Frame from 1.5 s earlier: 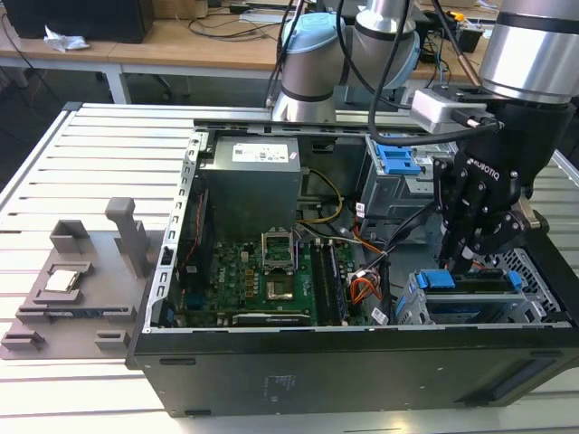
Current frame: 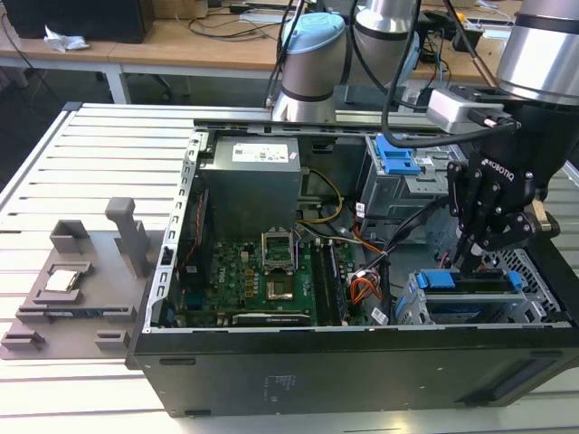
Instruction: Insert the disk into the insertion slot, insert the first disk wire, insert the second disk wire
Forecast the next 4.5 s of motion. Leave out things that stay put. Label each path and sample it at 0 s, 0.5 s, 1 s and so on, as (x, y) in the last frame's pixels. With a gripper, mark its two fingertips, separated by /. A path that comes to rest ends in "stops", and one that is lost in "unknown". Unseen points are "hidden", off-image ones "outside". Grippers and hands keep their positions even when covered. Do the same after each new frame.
gripper: (467, 257)/(470, 261) (472, 258)/(474, 262) (476, 260)/(479, 263) (479, 266)/(481, 269) (478, 267)/(480, 271) (481, 257)/(488, 265) (495, 244)/(496, 244) stops

